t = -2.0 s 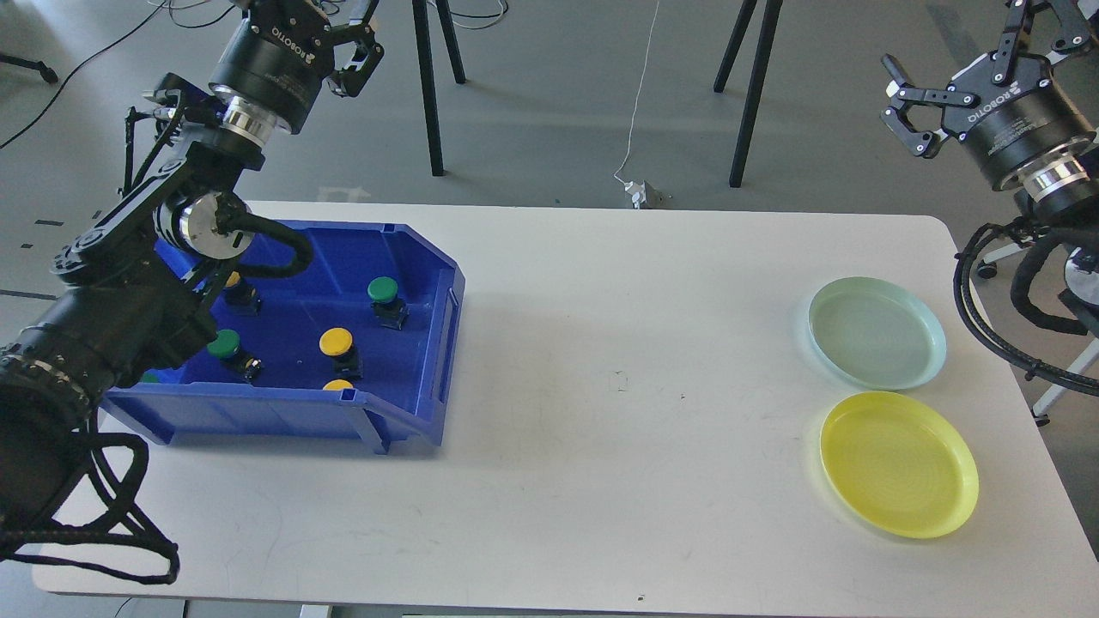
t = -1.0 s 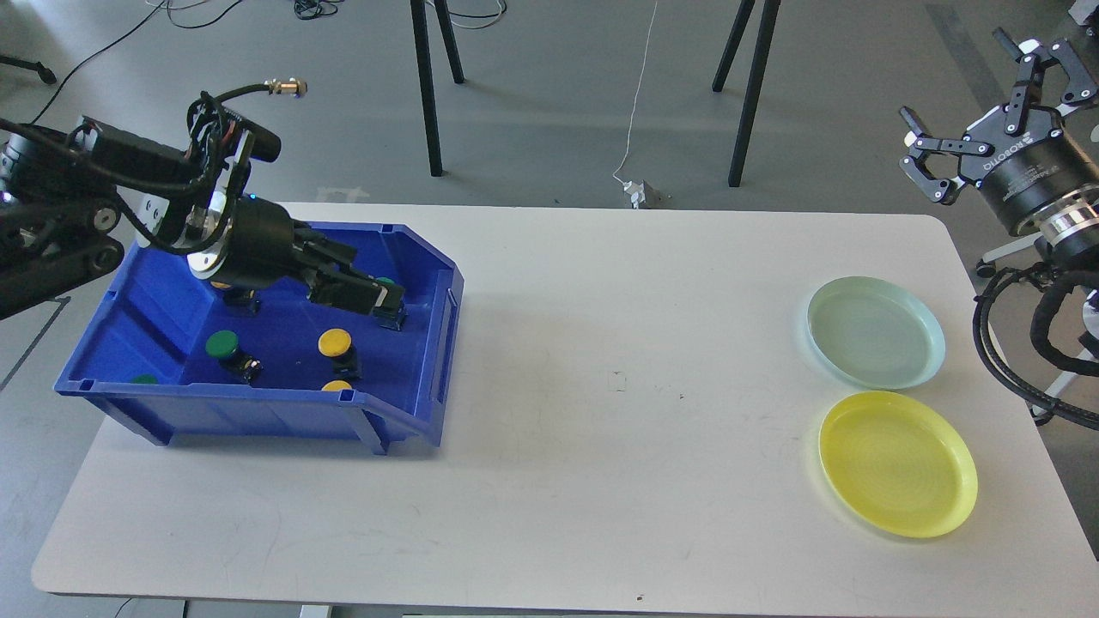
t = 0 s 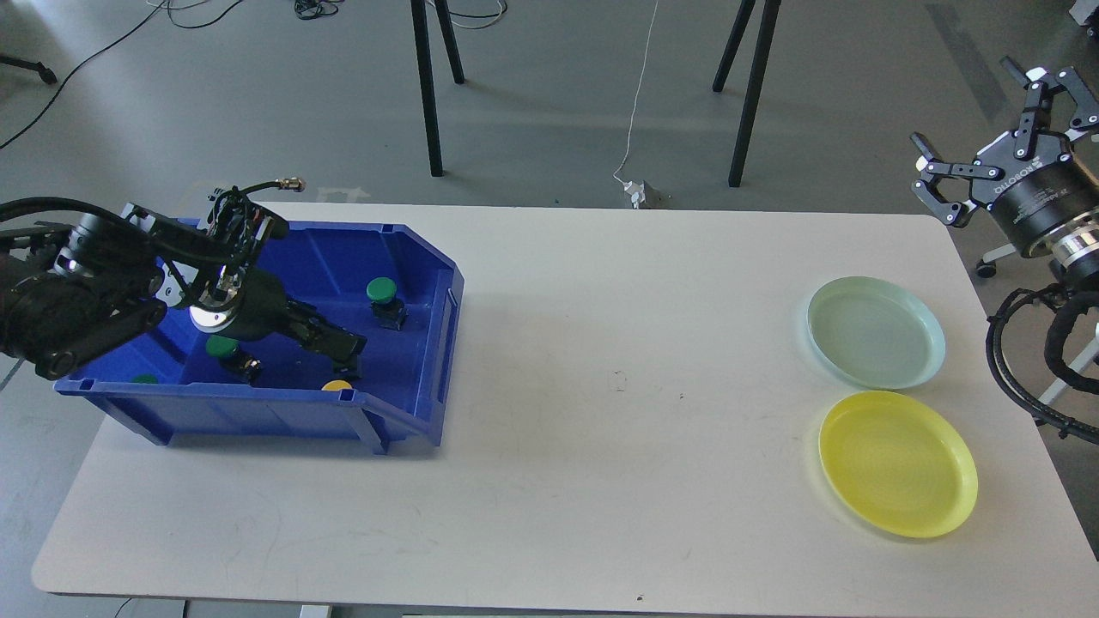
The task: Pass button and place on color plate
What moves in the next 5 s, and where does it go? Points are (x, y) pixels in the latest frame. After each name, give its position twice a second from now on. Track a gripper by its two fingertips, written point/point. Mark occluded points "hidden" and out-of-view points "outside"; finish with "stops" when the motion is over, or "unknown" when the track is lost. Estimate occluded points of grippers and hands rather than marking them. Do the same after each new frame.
yellow push button: (340, 354) (340, 354) (340, 354) (340, 354) (340, 354) (316, 239) (549, 186) (626, 198) (634, 199) (625, 204) (635, 198)
robot's left gripper: (348, 344)/(299, 317) (355, 356)/(306, 330) (363, 353)/(316, 330) (357, 358)/(322, 339) (340, 350)/(340, 349) (297, 240)/(296, 240) (563, 175)/(563, 176) (615, 190)/(614, 191) (615, 191)/(614, 193) (610, 191)/(610, 192) (615, 177)/(598, 206)
robot's right gripper: (1004, 63)/(919, 132) (1010, 73)/(925, 141) (1009, 82)/(926, 149) (1009, 91)/(926, 157) (1012, 96)/(929, 161) (1047, 78)/(955, 143) (907, 185)/(837, 261) (782, 177)/(717, 262) (683, 168)/(639, 242) (636, 203)/(629, 215) (640, 202)/(640, 202)

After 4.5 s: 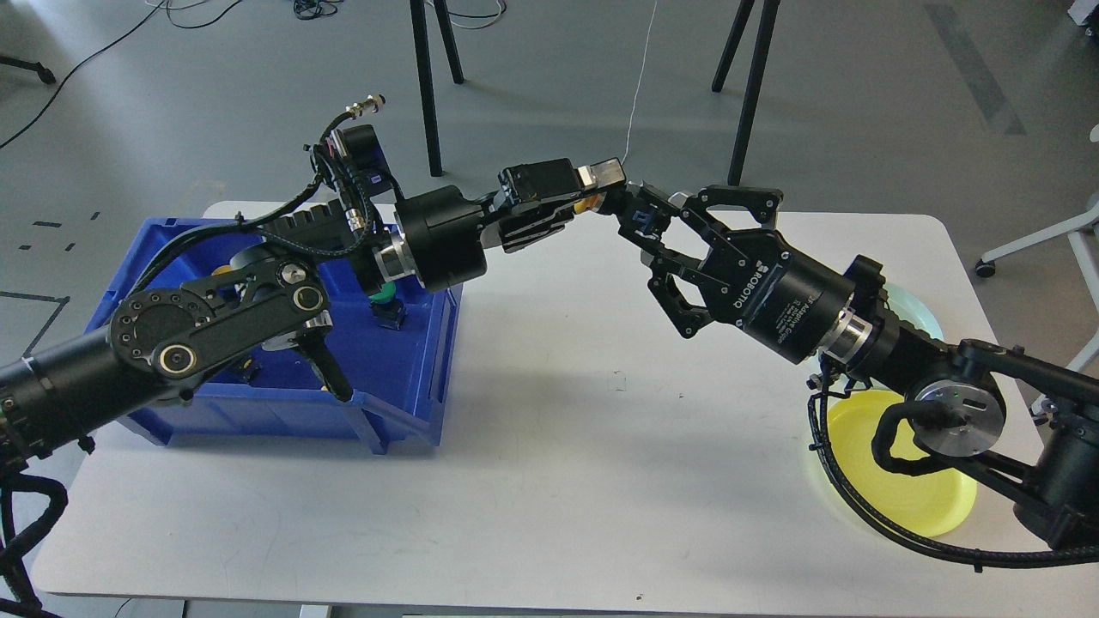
yellow push button: (625, 204) (635, 197) (746, 248) (898, 404) (909, 454) (917, 460) stops
green push button: (234, 355) (234, 355) (234, 355) (234, 355) (234, 355) (234, 355) (234, 355) (234, 355) (234, 355) (235, 359) (308, 192)
robot's left gripper: (610, 191)/(610, 192) (615, 175)/(598, 206) (608, 160)/(593, 200) (609, 153)/(595, 195) (498, 91)/(490, 138) (283, 289)/(235, 279) (231, 329)/(176, 316) (243, 343)/(190, 330) (256, 355)/(212, 344) (227, 359)/(224, 358) (277, 228)/(274, 227)
robot's right gripper: (636, 203)/(629, 215) (641, 201)/(641, 202) (774, 211)/(774, 211) (909, 408)/(900, 420) (942, 398)/(893, 453) (1016, 138)/(917, 183) (998, 161)/(902, 202) (1001, 178)/(906, 219) (1001, 186)/(906, 225) stops

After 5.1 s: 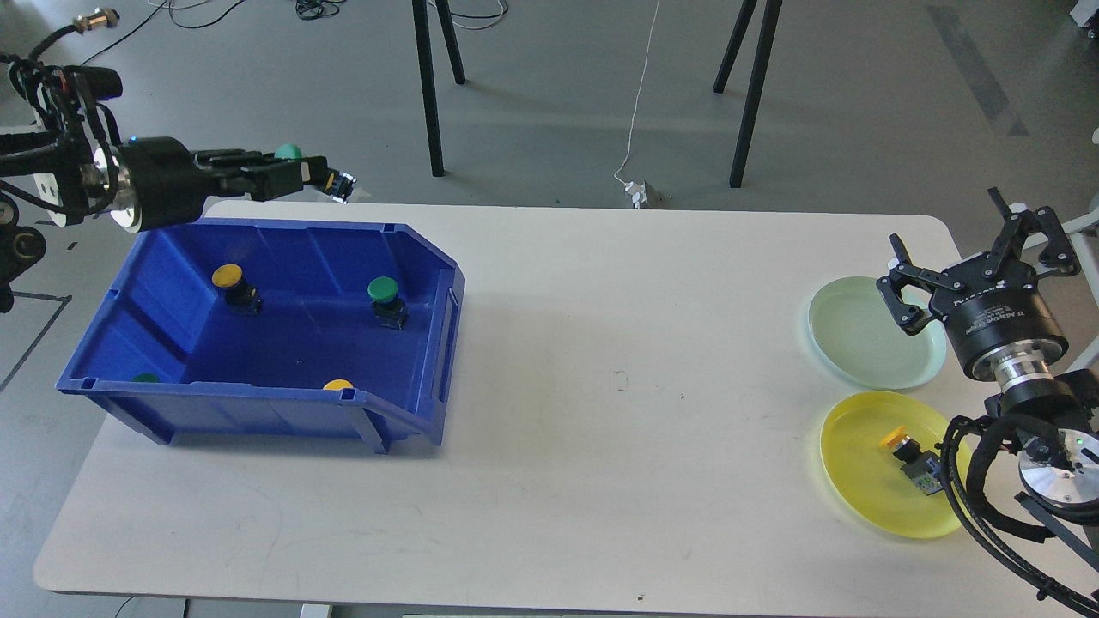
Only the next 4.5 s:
green push button: (316, 173) (619, 158) (630, 194) (632, 198) (632, 200) (651, 199) (768, 220) (900, 301) (908, 332) (914, 348)
robot's left gripper: (293, 191)/(290, 190) (591, 150)/(589, 152) (615, 189)/(613, 190) (616, 194)/(614, 196) (616, 196)/(614, 198) (622, 189)/(601, 204) (619, 180)/(596, 200) (617, 170)/(596, 194) (611, 158)/(590, 187) (263, 25)/(318, 96)
robot's right gripper: (994, 193)/(902, 233) (865, 204)/(803, 280) (758, 165)/(697, 246) (696, 163)/(642, 240) (639, 190)/(631, 203) (638, 194)/(638, 194) (764, 210)/(764, 210) (923, 304)/(904, 308) (949, 306)/(885, 321) (875, 121)/(811, 189)

